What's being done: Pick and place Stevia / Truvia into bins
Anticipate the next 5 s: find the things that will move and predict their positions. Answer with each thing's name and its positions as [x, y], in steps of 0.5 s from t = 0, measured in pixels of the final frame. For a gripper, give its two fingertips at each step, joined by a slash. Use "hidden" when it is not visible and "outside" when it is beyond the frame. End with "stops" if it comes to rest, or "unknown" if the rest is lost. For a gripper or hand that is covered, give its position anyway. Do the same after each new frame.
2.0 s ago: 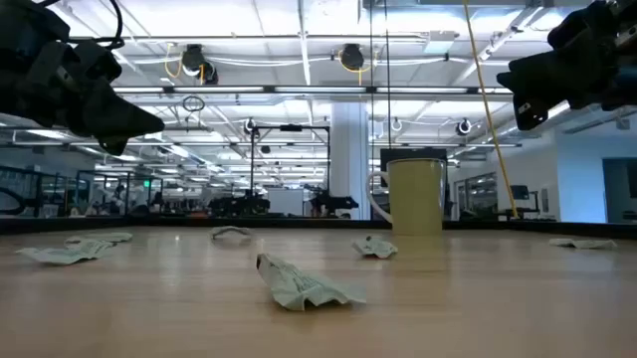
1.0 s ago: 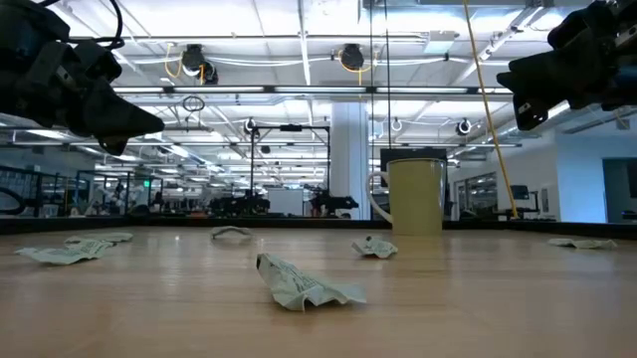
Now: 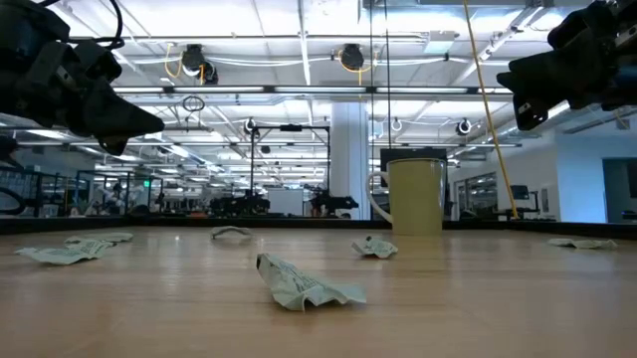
robot's left gripper: [162, 129]/[160, 126] [162, 129]/[161, 126] [163, 129]/[161, 126] [175, 84]/[174, 81] [176, 84]/[176, 81] [174, 136]/[174, 134] [186, 150]/[187, 149] [189, 164]/[188, 163] [213, 184]/[213, 184] [212, 216]/[212, 217] [226, 206]/[225, 209]
robot's right gripper: [510, 90]/[500, 99] [510, 90]/[500, 99] [510, 90]/[500, 99] [510, 90]/[500, 99] [510, 90]/[500, 99] [510, 90]/[500, 99] [510, 90]/[500, 99] [510, 90]/[500, 99] [509, 86]/[500, 94] [508, 64]/[498, 72] [490, 83]/[483, 89]

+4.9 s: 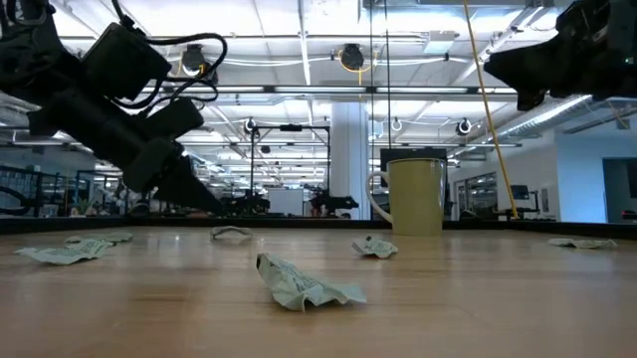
crumpled light green sweetener packet: [231, 233] [231, 233] [234, 234] [243, 233] [253, 233] [258, 233] [261, 230] [291, 204] [330, 164] [347, 142] [353, 133]
robot's left gripper: [224, 208]/[224, 210] [220, 214]/[220, 217] [214, 234]/[215, 237] [231, 238]/[231, 239] [233, 233]/[234, 234] [240, 230]/[242, 238] [246, 233]/[247, 239] [279, 194]/[279, 195] [320, 165]/[320, 165] [336, 144]/[336, 144] [342, 133]/[342, 133]
robot's right gripper: [490, 80]/[484, 86] [490, 41]/[484, 46] [469, 70]/[470, 71] [469, 64]/[470, 66] [469, 63]/[470, 66] [469, 63]/[470, 65] [468, 64]/[469, 66] [435, 76]/[430, 78] [367, 151]/[359, 136] [352, 141]/[349, 130] [349, 128]/[347, 124]

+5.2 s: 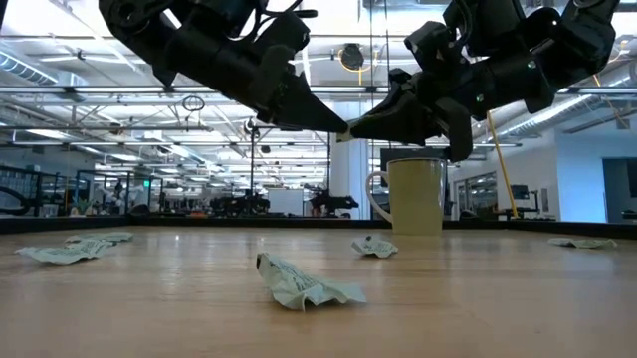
crumpled light green sweetener packet: [354, 130] [371, 142] [387, 153] hidden hidden hidden hidden hidden hidden hidden hidden
robot's left gripper: [345, 127]/[345, 127] [343, 131]/[344, 131] [332, 142]/[333, 142] [312, 98]/[313, 97] [310, 102]/[311, 101] [309, 104]/[310, 102] [309, 104]/[310, 103] [309, 104]/[310, 103] [308, 106]/[308, 105] stops
robot's right gripper: [350, 132]/[349, 130] [350, 132]/[350, 132] [384, 171]/[384, 170] [542, 113]/[541, 114] outside outside outside [570, 139]/[566, 146] [579, 220]/[563, 222] [589, 241]/[572, 238] [590, 250]/[587, 250]

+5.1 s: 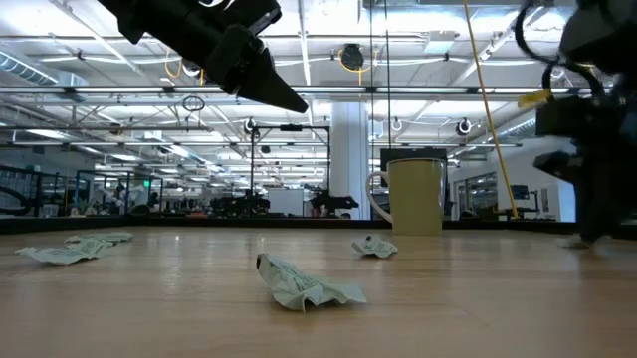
crumpled light green sweetener packet: [584, 242] [564, 133] hidden hidden hidden hidden hidden hidden hidden hidden hidden
robot's left gripper: [306, 109]/[306, 109] [305, 110]/[305, 110] [306, 108]/[306, 109] [311, 98]/[312, 99] [309, 93]/[311, 95] [302, 108]/[305, 109] [298, 115]/[301, 116] [293, 124]/[296, 125] stops
robot's right gripper: [582, 235]/[581, 235] outside outside outside outside [625, 85]/[613, 93] outside outside outside outside outside

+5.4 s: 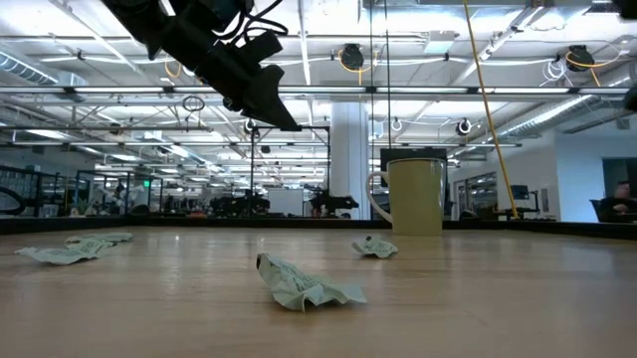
robot's left gripper: [292, 126]/[295, 126] [292, 126]/[295, 126] [291, 126]/[295, 127] [292, 125]/[295, 127] [298, 116]/[301, 116] [278, 151]/[279, 152] [188, 203]/[187, 204] [106, 232]/[102, 236] [119, 221]/[115, 223] [140, 216]/[137, 219] [184, 203]/[182, 205]
robot's right gripper: outside outside outside outside outside [574, 23]/[564, 33] [453, 103]/[447, 114] [432, 102]/[426, 114] [378, 179]/[374, 181] [377, 222]/[368, 226] [367, 239]/[360, 242]

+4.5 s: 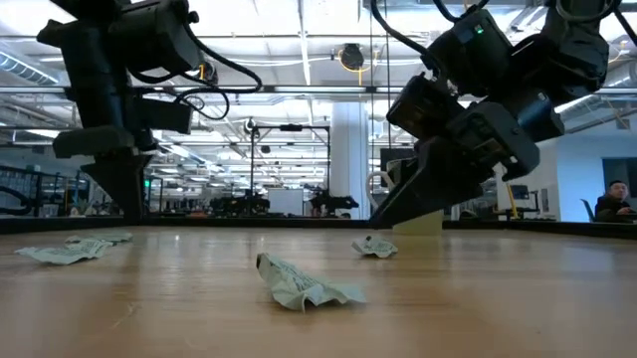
crumpled light green sweetener packet: [375, 248] [369, 248] [439, 228] [563, 194] hidden hidden hidden hidden hidden hidden hidden
robot's left gripper: [140, 216]/[137, 219] [184, 203]/[182, 205] [192, 201]/[189, 202] [198, 197]/[195, 199] [231, 177]/[230, 177] [254, 158]/[253, 159] [261, 157]/[261, 157] [267, 154]/[268, 154] [271, 151]/[273, 150] [254, 99]/[254, 97] [218, 73]/[217, 70]
robot's right gripper: [377, 222]/[368, 226] [367, 239]/[360, 242] [363, 254]/[360, 255] [482, 209]/[481, 209] outside outside outside outside [561, 106]/[549, 119] [398, 131]/[383, 140] [307, 174]/[299, 178]

